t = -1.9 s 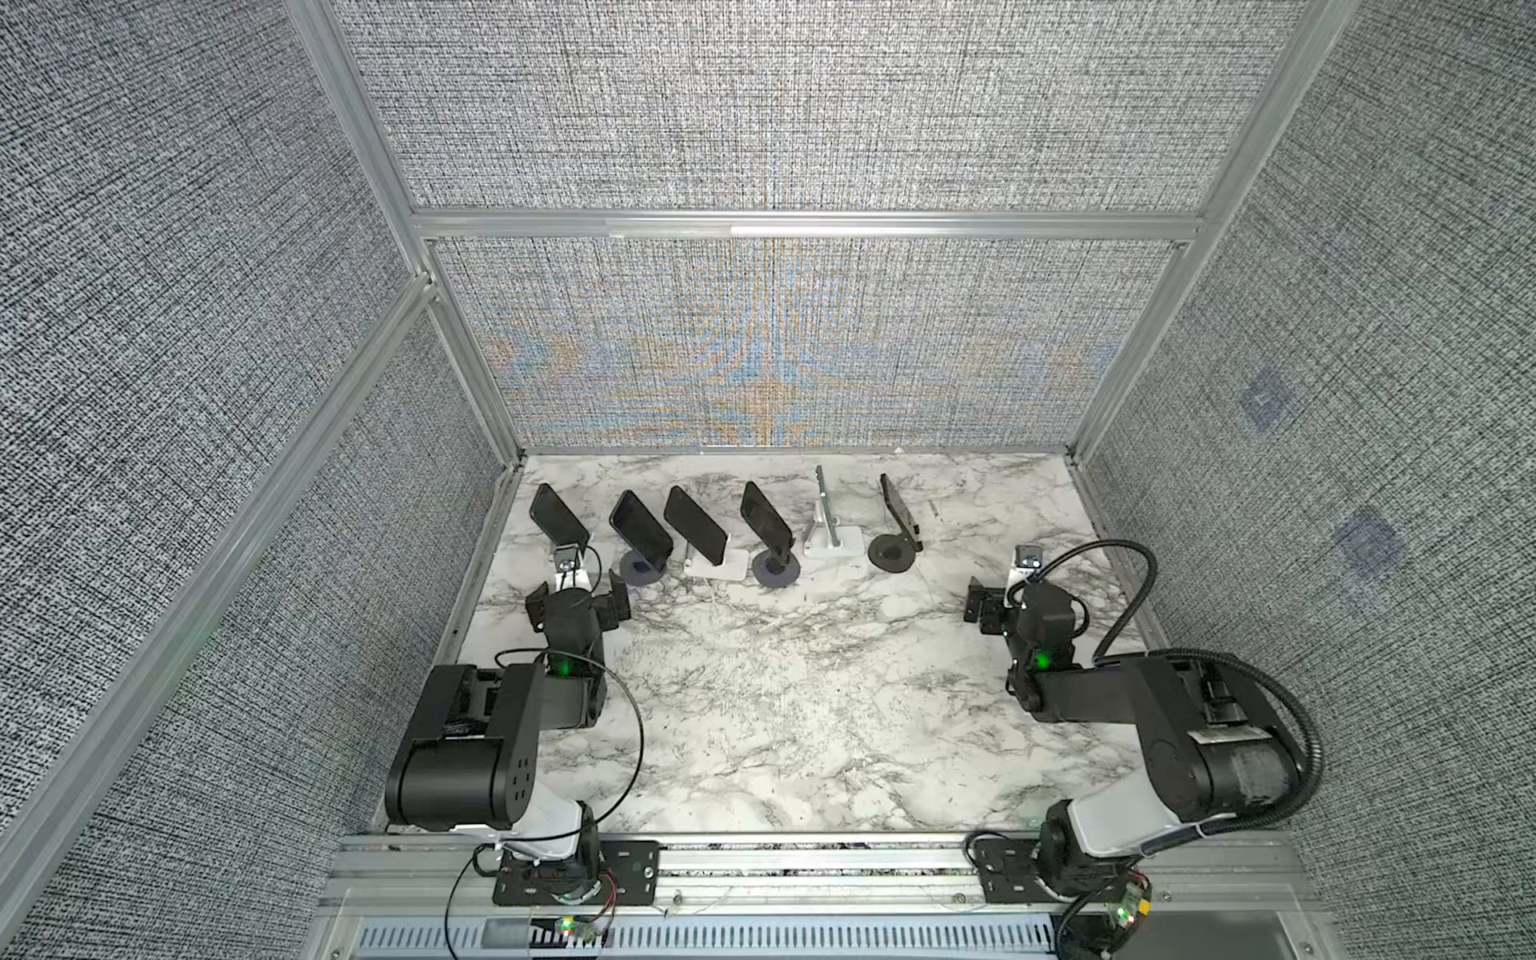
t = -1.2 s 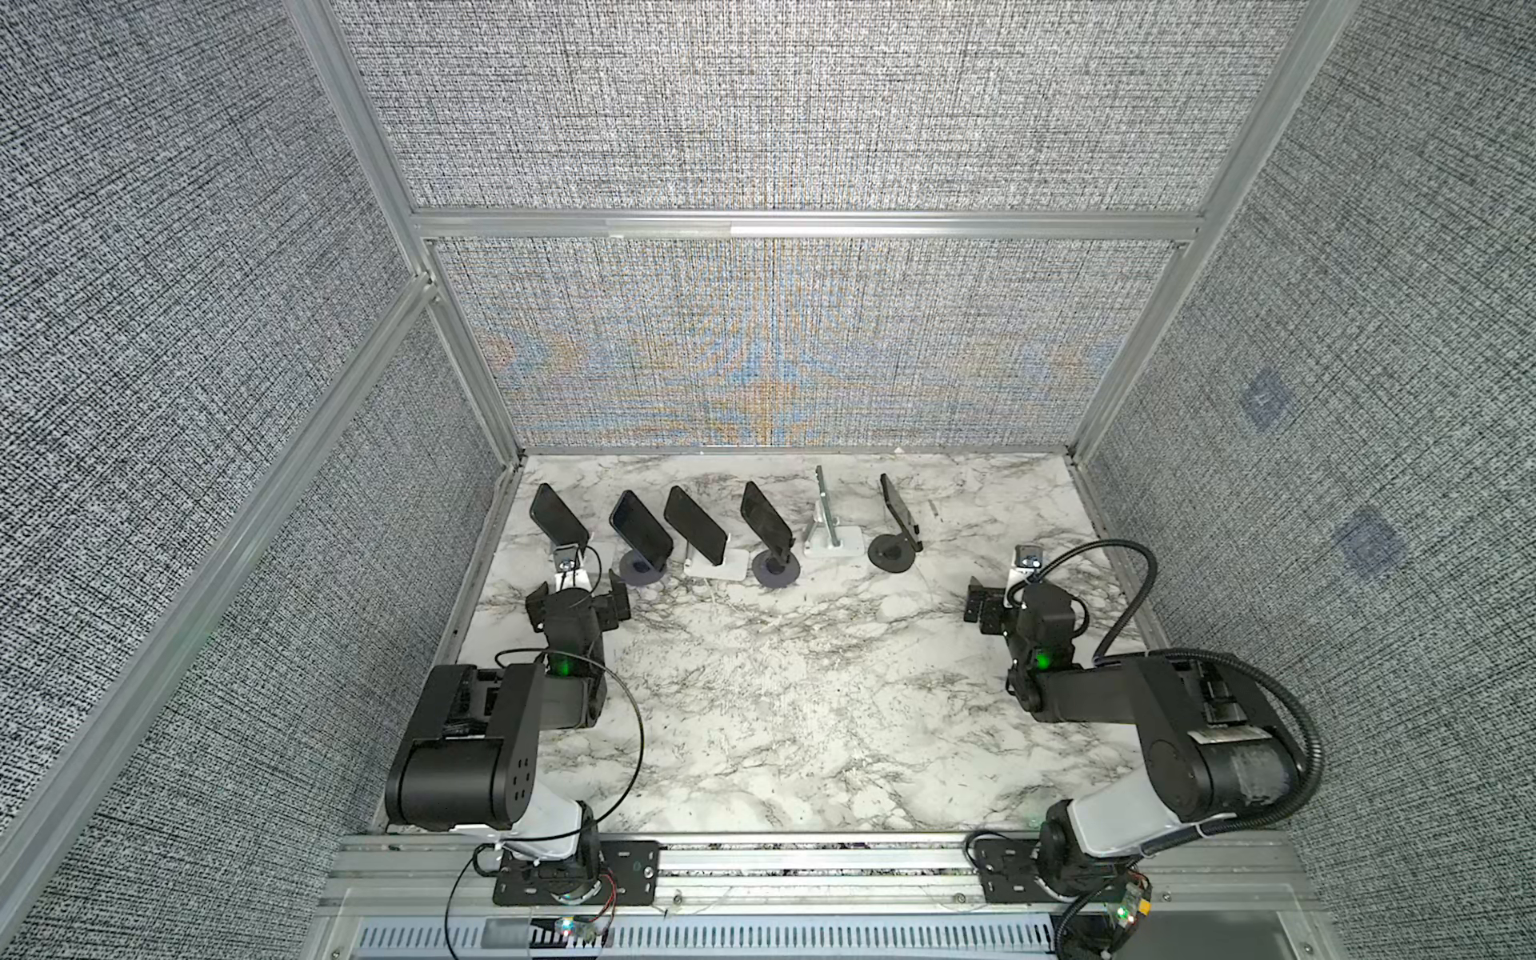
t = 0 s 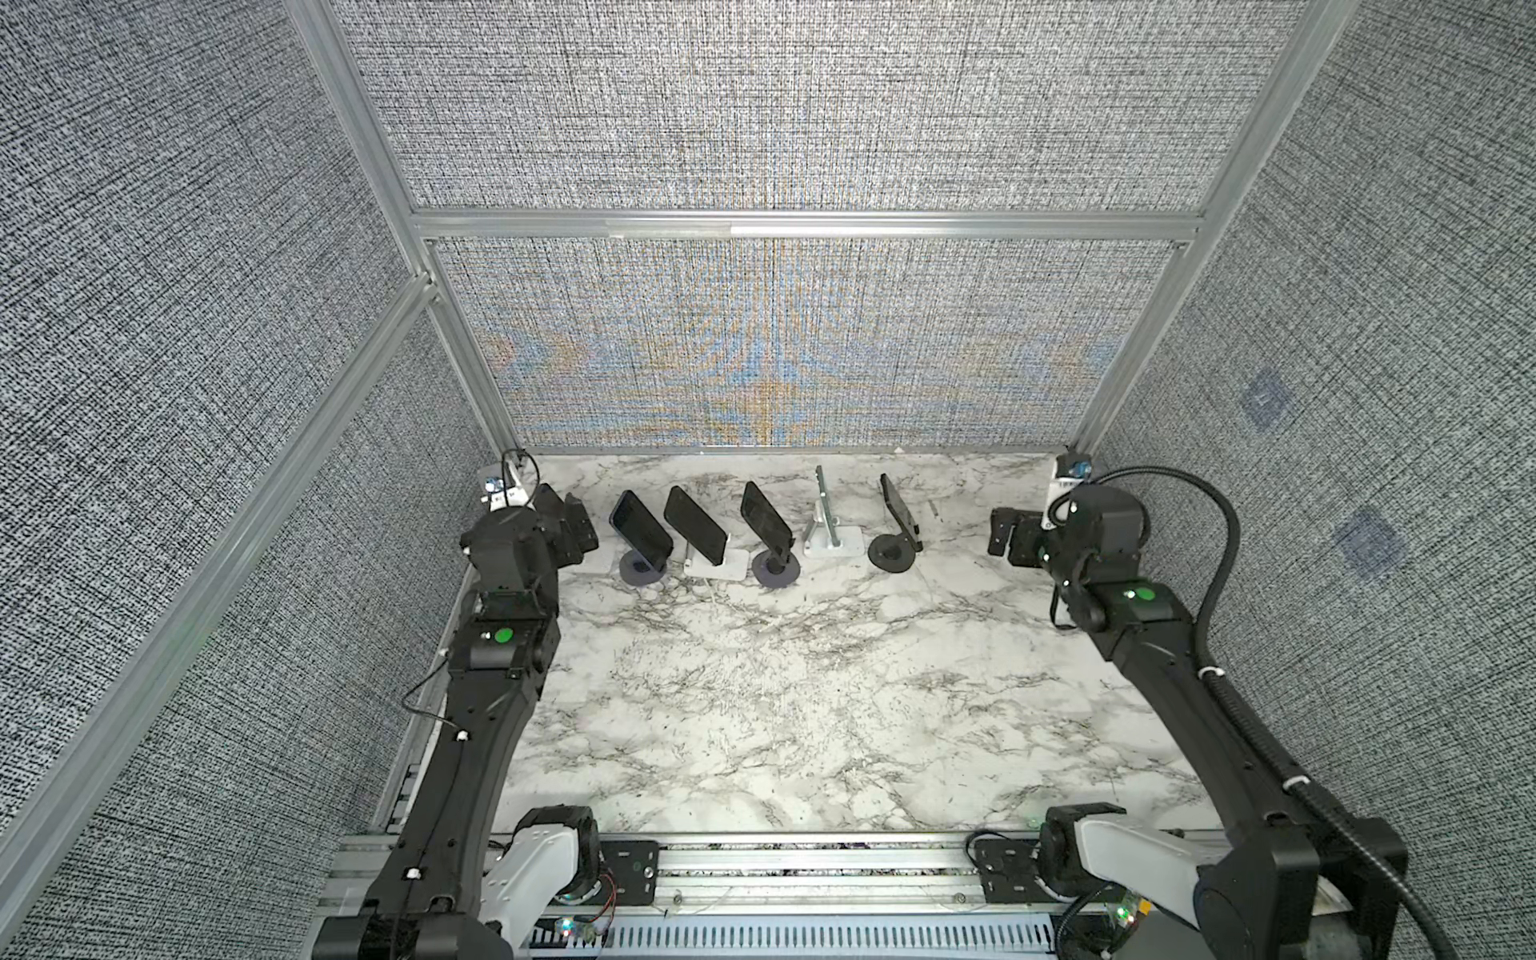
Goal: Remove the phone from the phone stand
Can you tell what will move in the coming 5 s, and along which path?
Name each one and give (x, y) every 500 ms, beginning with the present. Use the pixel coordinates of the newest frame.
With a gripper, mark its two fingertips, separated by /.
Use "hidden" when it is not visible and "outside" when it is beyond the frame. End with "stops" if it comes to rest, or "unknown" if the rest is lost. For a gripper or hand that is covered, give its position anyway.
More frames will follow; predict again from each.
black smartphone: (559, 523) (559, 523) (559, 523) (559, 523) (559, 523) (556, 513) (554, 503) (580, 511) (685, 573) (757, 593) (780, 592)
robot's left gripper: (497, 521)/(568, 499) (505, 538)/(554, 516) (524, 526)/(567, 511) (534, 515)/(564, 505) (546, 504)/(559, 500) (549, 505)/(552, 504) (539, 493)/(543, 492) (554, 484)/(558, 482) (664, 548)/(668, 546) (771, 567)/(773, 566) (780, 562)/(782, 561)
robot's right gripper: (993, 513)/(1059, 518) (960, 567)/(1017, 572) (953, 577)/(1003, 580) (956, 588)/(1006, 591) (956, 592)/(1007, 596) (955, 590)/(1007, 596) (955, 587)/(1006, 593) (925, 586)/(975, 575) (870, 605)/(916, 579) (779, 622)/(822, 585) (760, 615)/(802, 586)

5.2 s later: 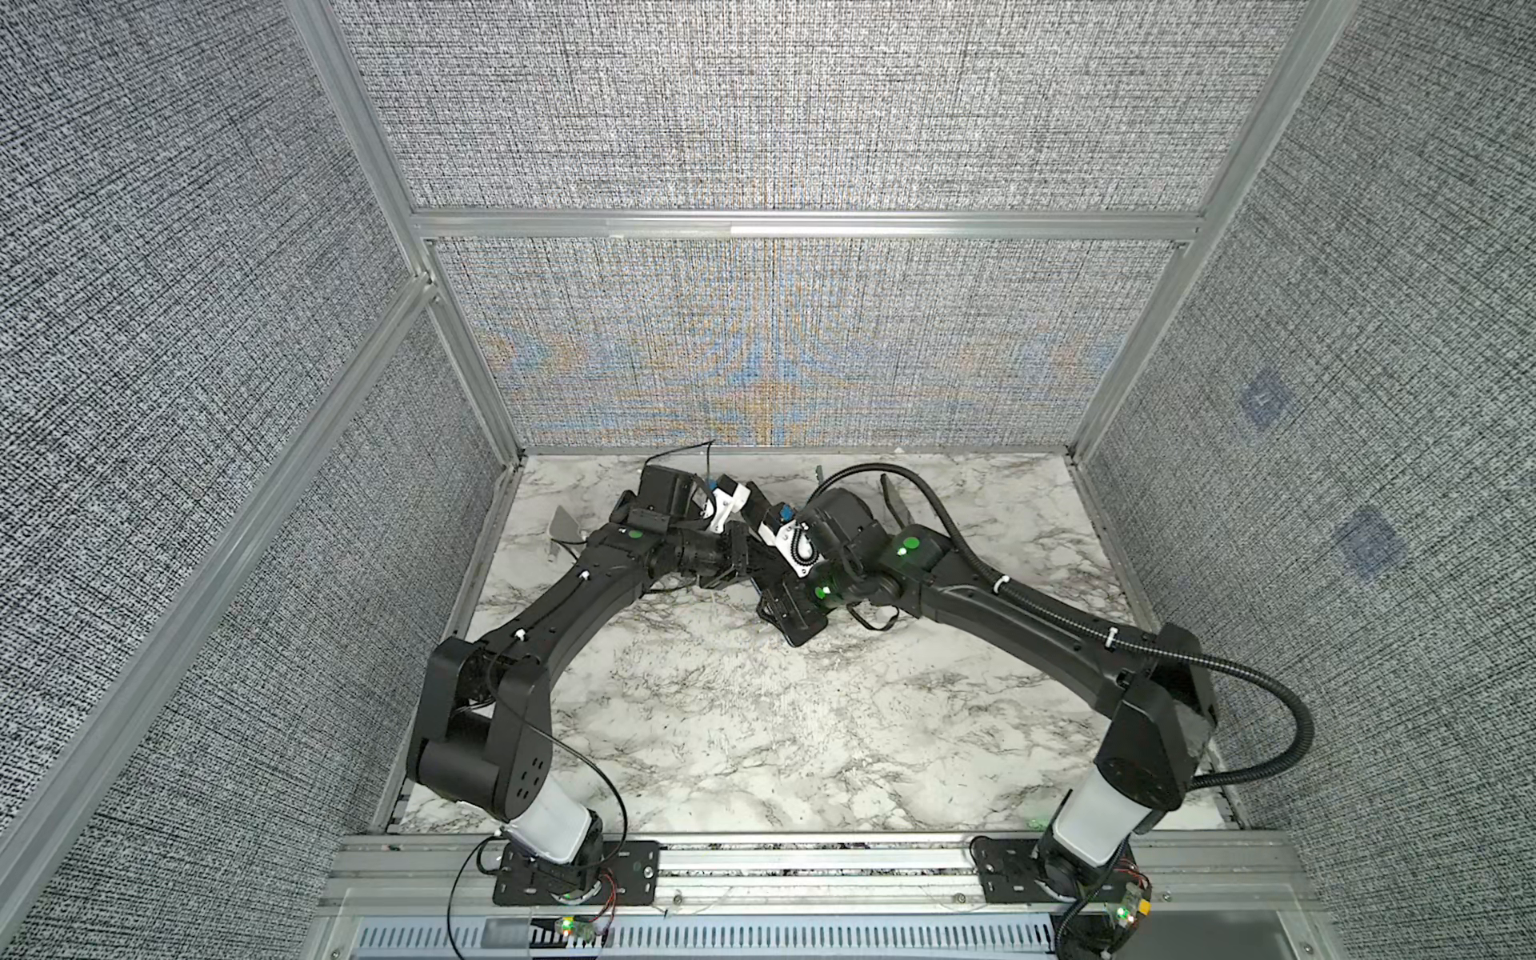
black smartphone: (782, 593) (784, 593) (815, 588) (865, 591) (938, 627) (936, 647) stops
robot's left gripper: (780, 564)/(783, 563) (783, 565)/(785, 563) (780, 563)/(791, 557) (745, 539)/(776, 524) (706, 540)/(747, 536) (699, 559)/(738, 555) (698, 559)/(737, 556) (695, 559)/(735, 557) (695, 558)/(735, 558) (695, 556)/(734, 555) (665, 505)/(714, 508)
robot's right gripper: (759, 613)/(798, 587) (764, 608)/(794, 589) (775, 599)/(808, 584) (840, 595)/(879, 589) (914, 645)/(953, 642) (912, 654)/(948, 652) (911, 651)/(946, 648) (908, 654)/(947, 649) (907, 653)/(947, 649) (910, 644)/(956, 640) (924, 621)/(982, 618)

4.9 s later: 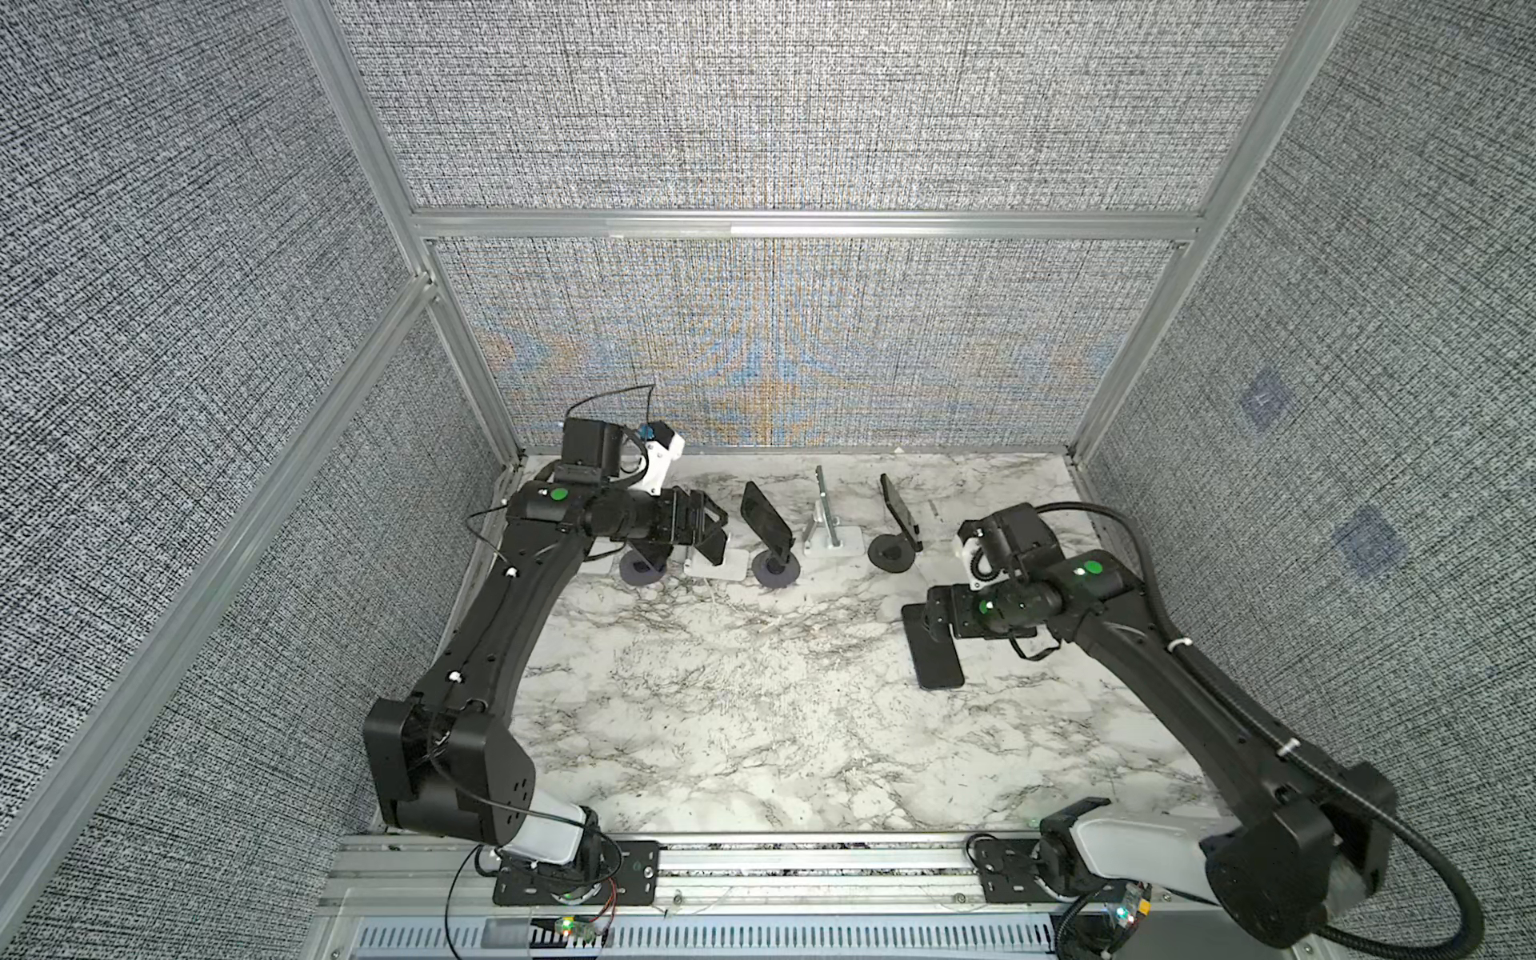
black smartphone: (641, 528) (641, 528) (641, 528) (641, 528) (639, 526) (643, 527) (678, 550) (725, 573) (770, 587) (790, 591) (792, 593)
robot's left gripper: (677, 516)/(724, 519) (579, 495)/(626, 482) (597, 519)/(625, 508) (612, 528)/(631, 521) (621, 521)/(626, 519) (613, 503)/(615, 502) (629, 513)/(633, 513) (723, 564)/(726, 563) (755, 585)/(757, 584) stops
robot's right gripper: (924, 622)/(980, 619) (918, 632)/(967, 631) (934, 637)/(980, 637) (926, 636)/(971, 635) (924, 644)/(968, 644) (923, 649)/(968, 648) (893, 633)/(935, 618) (842, 619)/(868, 582) (799, 620)/(825, 574) (785, 623)/(809, 578) (781, 621)/(801, 581)

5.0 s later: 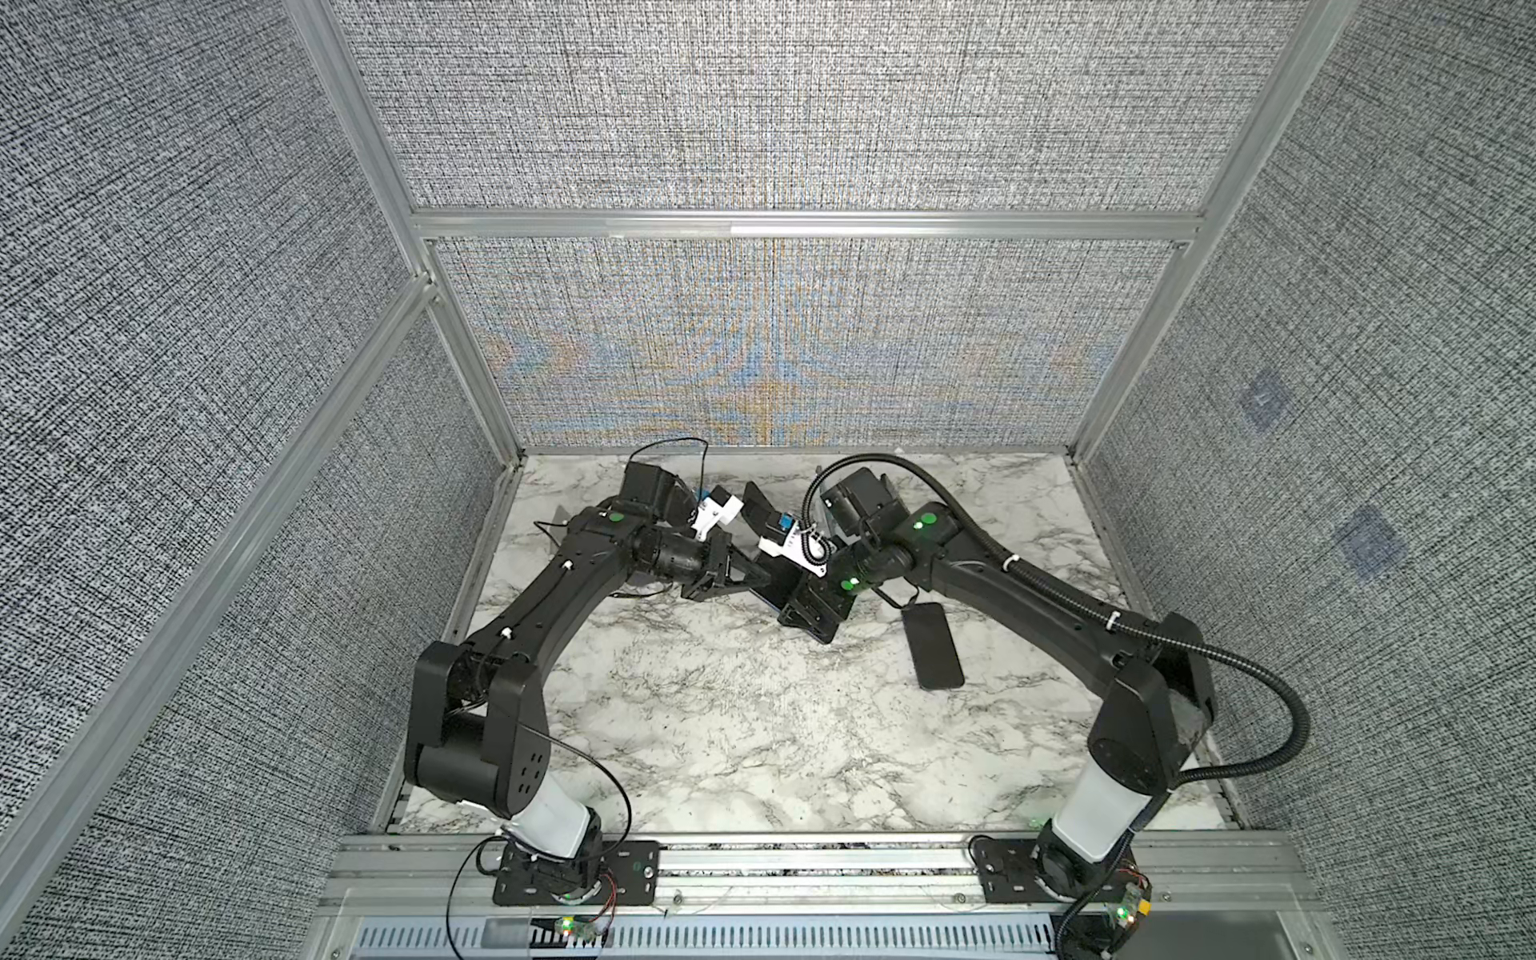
black smartphone: (792, 593) (792, 593) (794, 593) (831, 614) (881, 642) stops
robot's left gripper: (767, 583)/(768, 581) (767, 583)/(769, 582) (763, 586)/(775, 577) (729, 546)/(743, 537) (660, 521)/(689, 518) (647, 520)/(677, 518) stops
robot's right gripper: (781, 621)/(801, 581) (780, 621)/(795, 589) (781, 618)/(798, 588) (824, 630)/(852, 606) (862, 655)/(899, 646) (855, 653)/(890, 648) (855, 657)/(891, 653) (854, 652)/(895, 648) (853, 648)/(895, 644) (823, 663)/(843, 659) (830, 657)/(849, 656)

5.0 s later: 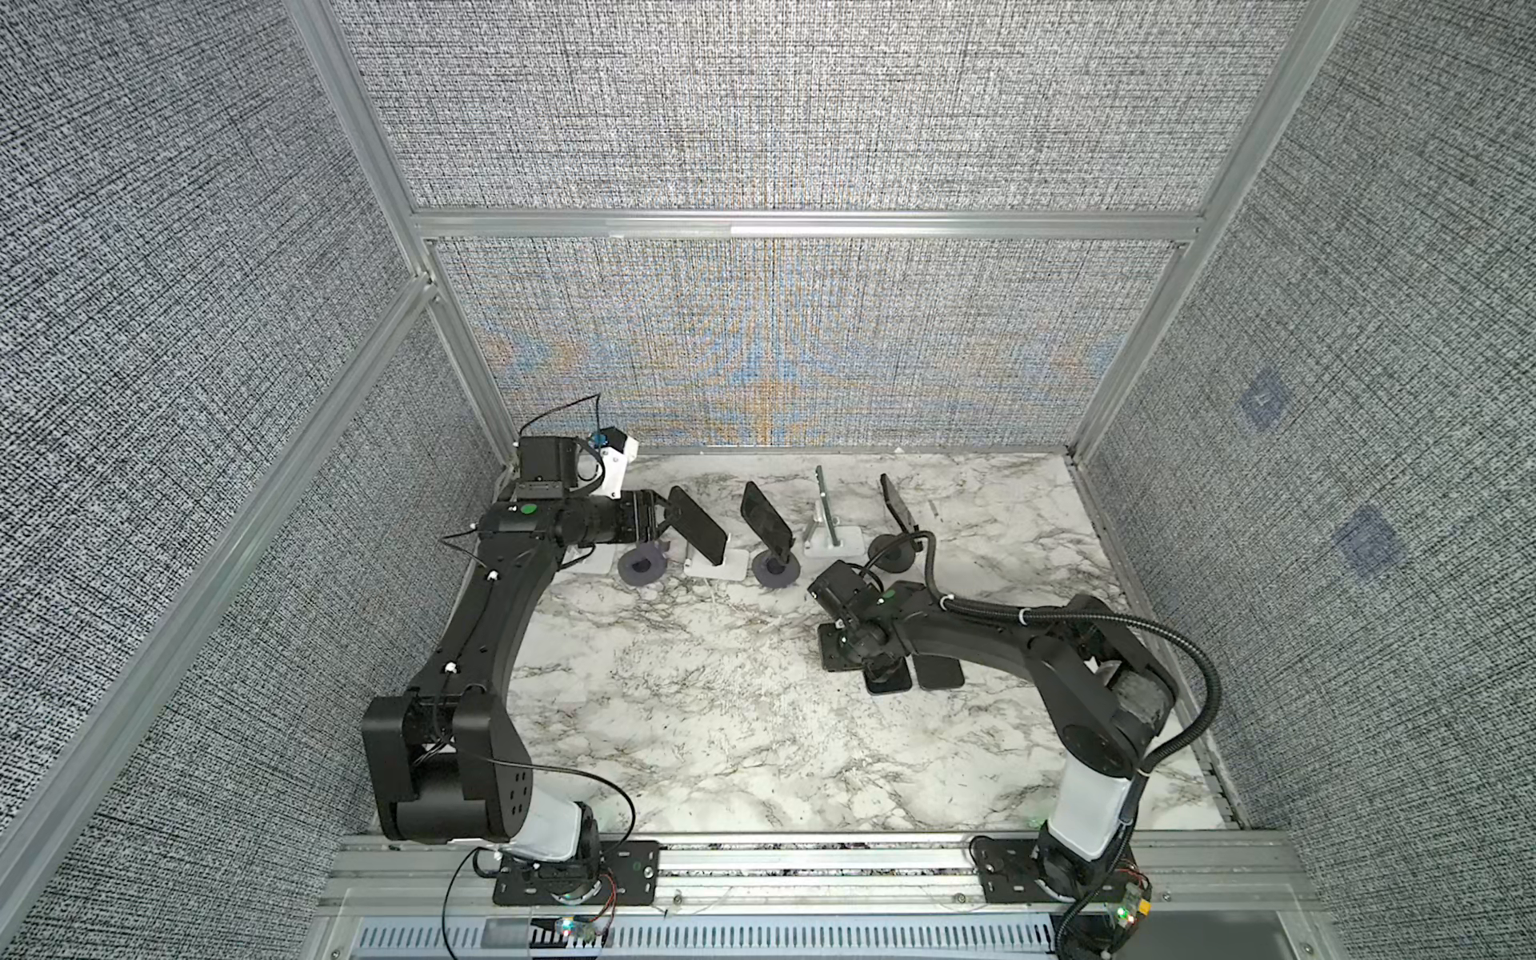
black smartphone: (696, 523) (696, 523) (696, 523) (696, 523) (696, 523) (696, 523) (696, 523) (698, 520) (701, 514) (726, 608) (765, 650)
robot's left gripper: (649, 514)/(678, 512) (650, 513)/(678, 512) (649, 514)/(677, 512) (652, 514)/(686, 505) (654, 511)/(693, 498) (674, 511)/(690, 506) (682, 513)/(686, 512) (681, 510)/(684, 509) (686, 499)/(689, 498) (709, 593)/(712, 592) (752, 630)/(754, 630)
robot's right gripper: (830, 657)/(849, 656) (841, 653)/(862, 653) (834, 650)/(864, 648) (838, 624)/(882, 617) (867, 647)/(920, 642) (878, 662)/(932, 658) (876, 658)/(930, 654) (868, 642)/(921, 637) (875, 639)/(927, 632) (854, 641)/(901, 617) (786, 653)/(831, 620)

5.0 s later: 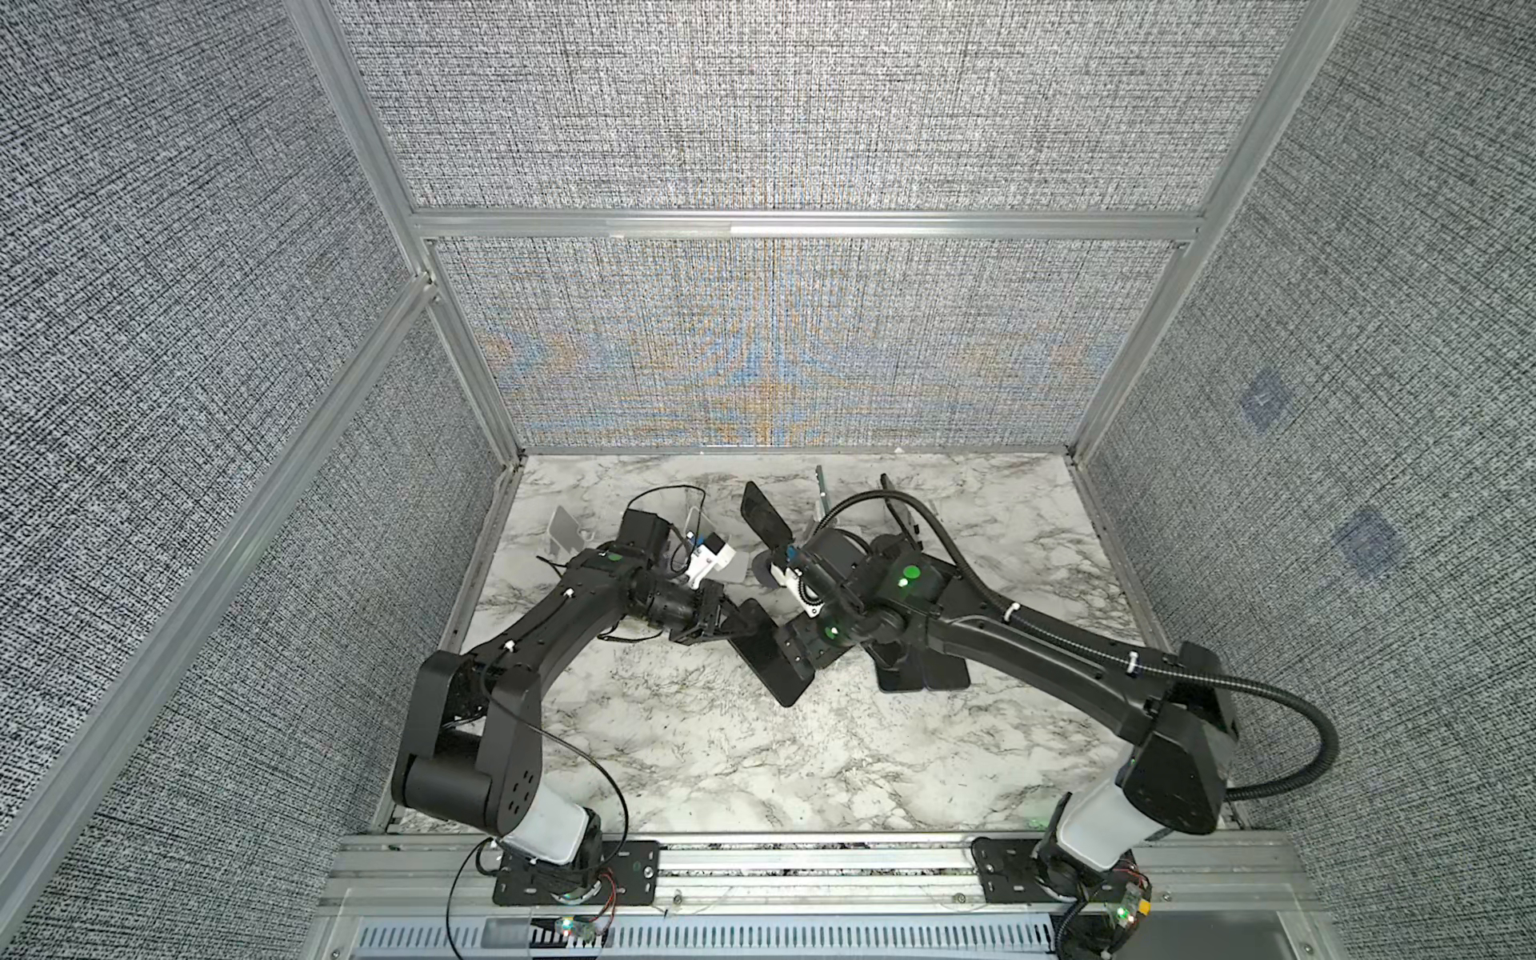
black smartphone: (768, 653) (775, 655) (778, 658) (797, 655) (827, 652) (857, 649) stops
robot's left gripper: (753, 631)/(755, 630) (758, 633)/(760, 632) (760, 635)/(762, 634) (759, 635)/(766, 629) (742, 616)/(757, 607) (702, 523)/(729, 518) (683, 533)/(713, 530) stops
robot's right gripper: (782, 654)/(828, 620) (751, 678)/(791, 642) (755, 676)/(782, 649) (758, 670)/(785, 647) (797, 659)/(828, 640) (838, 653)/(873, 647) (834, 655)/(869, 652) (822, 660)/(856, 656) stops

